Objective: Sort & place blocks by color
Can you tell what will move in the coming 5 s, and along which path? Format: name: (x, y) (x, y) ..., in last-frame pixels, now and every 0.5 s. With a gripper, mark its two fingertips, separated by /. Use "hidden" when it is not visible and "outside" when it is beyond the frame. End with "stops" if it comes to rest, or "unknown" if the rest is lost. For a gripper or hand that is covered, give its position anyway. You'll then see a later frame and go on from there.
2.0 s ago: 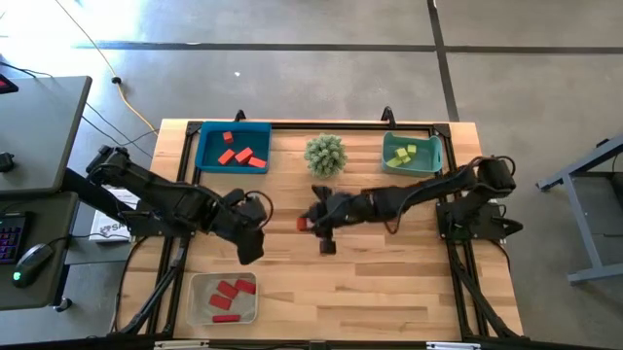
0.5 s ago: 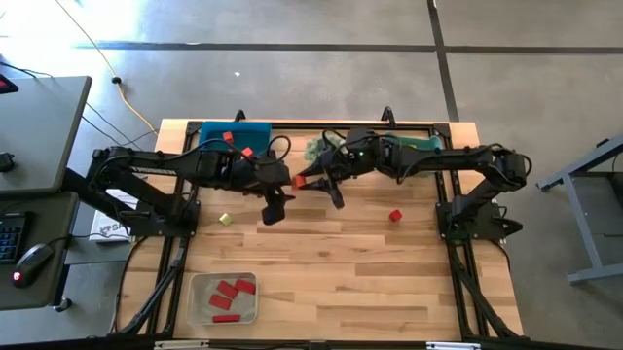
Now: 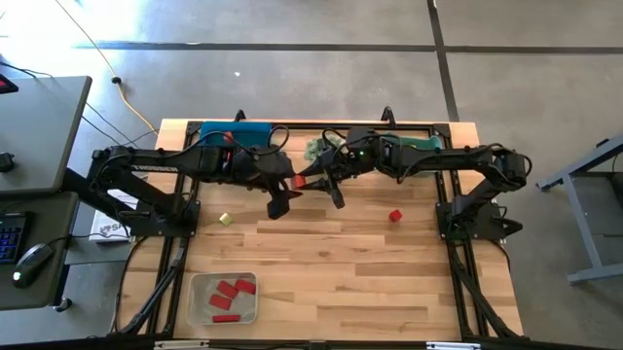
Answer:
orange cube: (299, 181) (300, 176) (298, 173) (274, 160) (257, 141) hidden (260, 144) (263, 142) hidden hidden hidden
red cube: (395, 216) (395, 216) (395, 216) (395, 216) (395, 216) (395, 216) (395, 216) (395, 216) (395, 216) (395, 216) (380, 205)
robot's left gripper: (299, 178)/(302, 193) (300, 175)/(302, 185) (299, 175)/(300, 182) (268, 156)/(270, 163) (249, 141)/(252, 147) (243, 141)/(246, 147) (241, 140)/(247, 150) (245, 143)/(250, 154) (255, 133)/(261, 144) (260, 125)/(266, 136) (266, 133)/(273, 144)
robot's right gripper: (300, 186)/(298, 179) (300, 183)/(298, 176) (299, 179)/(298, 167) (302, 171)/(304, 159) (316, 186)/(320, 177) (340, 194)/(348, 188) (365, 193)/(376, 188) (386, 200)/(396, 193) (391, 217)/(400, 210) (393, 219)/(402, 212) (394, 219)/(397, 215)

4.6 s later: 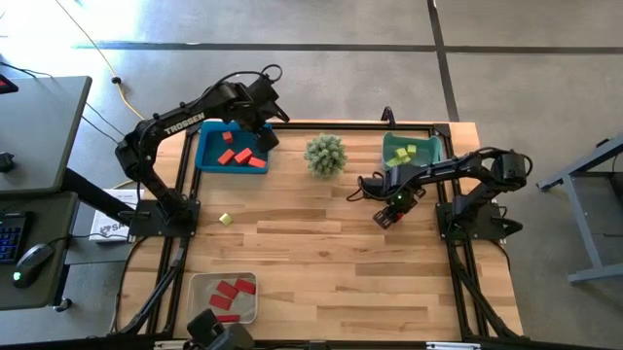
red cube: (395, 216) (376, 202) (357, 189) (340, 177) (331, 174) (327, 172) (327, 172) (322, 175) (298, 200) (272, 227) hidden
robot's left gripper: (260, 126)/(267, 136) (267, 136)/(274, 146) (280, 157)/(285, 168) (304, 171)/(307, 183) (322, 171)/(324, 184) (327, 168)/(329, 182) (327, 169)/(329, 179) (326, 172)/(327, 178) (300, 196)/(300, 202) (252, 244)/(250, 252) (223, 290)/(220, 298)
robot's right gripper: (395, 219)/(402, 212) (388, 217)/(392, 213) (356, 196)/(358, 191) (343, 182)/(343, 176) (335, 180)/(334, 174) (331, 178)/(330, 172) (331, 178)/(330, 172) (333, 181)/(331, 170) (337, 186)/(336, 171) (335, 183)/(336, 168) (332, 179)/(336, 166)

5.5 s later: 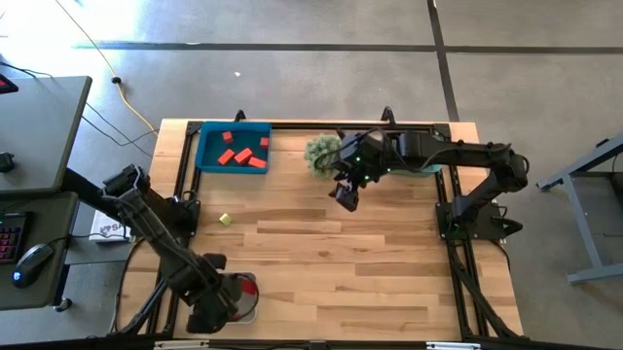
robot's left gripper: (213, 296)/(211, 306) (218, 286)/(215, 303) (226, 248)/(222, 263) (237, 211)/(232, 225) (235, 185)/(231, 200) (227, 190)/(220, 203) (231, 204)/(221, 214) (231, 213)/(221, 222) stops
robot's right gripper: (330, 194)/(335, 180) (333, 204)/(338, 189) (335, 206)/(340, 191) (339, 204)/(342, 187) (339, 195)/(342, 178) (342, 180)/(345, 164) (343, 168)/(347, 153) stops

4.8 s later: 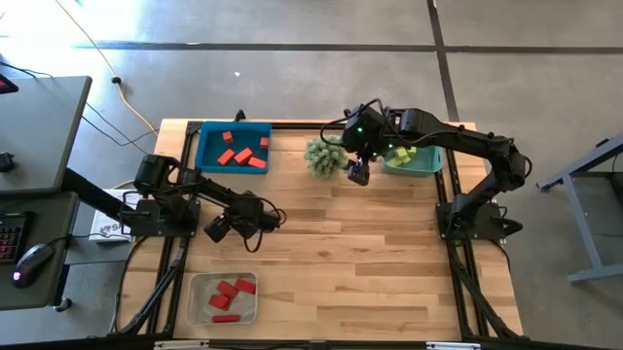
robot's left gripper: (230, 213)/(221, 221) (227, 215)/(224, 219) (237, 215)/(234, 220) (259, 197)/(257, 203) (294, 179)/(294, 185) (309, 169)/(309, 176) (307, 171)/(307, 178) (306, 172)/(306, 179) (306, 169)/(307, 177) (307, 167)/(308, 174) (306, 162)/(307, 169)
robot's right gripper: (344, 169)/(348, 154) (344, 169)/(348, 154) (341, 167)/(345, 152) (337, 164)/(345, 153) (328, 165)/(339, 159) (316, 164)/(328, 159) (306, 178)/(318, 171) (303, 176)/(315, 170) (302, 171)/(315, 167) (302, 171)/(315, 168) (297, 166)/(309, 163)

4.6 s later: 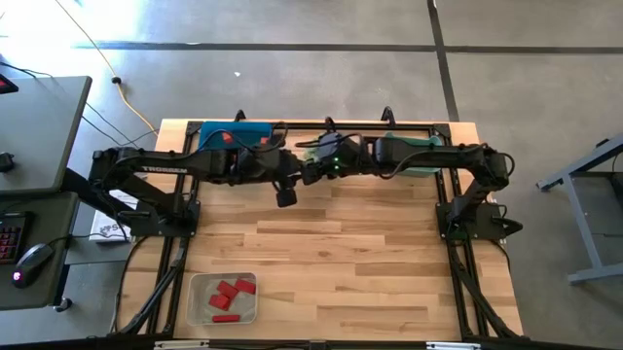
robot's left gripper: (307, 165)/(308, 172) (307, 161)/(308, 168) (307, 159)/(309, 167) (307, 159)/(308, 168) (306, 157)/(309, 171) (302, 155)/(306, 170) (298, 147)/(302, 163) (290, 128)/(296, 143) (280, 113)/(287, 126) (278, 117)/(286, 131) (267, 131)/(274, 143)
robot's right gripper: (301, 170)/(314, 166) (297, 165)/(308, 162) (299, 163)/(302, 162) (299, 165)/(302, 164) (302, 167)/(304, 166) (313, 170)/(316, 169) (334, 167)/(337, 166) (369, 152)/(372, 151) (385, 146)/(388, 145) (392, 149)/(398, 147) (377, 145)/(384, 142)

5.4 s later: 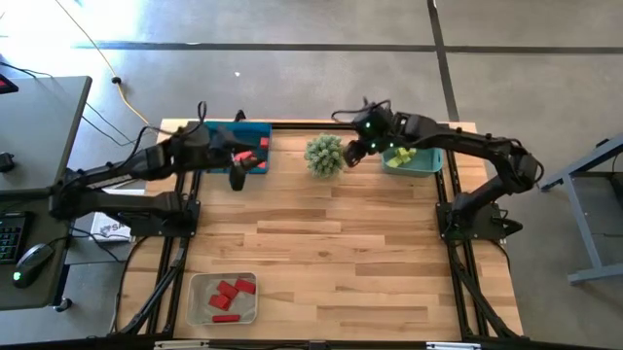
robot's left gripper: (259, 147)/(265, 159) (247, 172)/(249, 184) (246, 182)/(246, 195) (250, 187)/(250, 199) stops
robot's right gripper: (347, 150)/(352, 146) (333, 177)/(337, 172) (331, 181)/(336, 175) (345, 172)/(349, 166) (376, 170)/(379, 164) (390, 181)/(392, 175) (387, 193)/(388, 187) stops

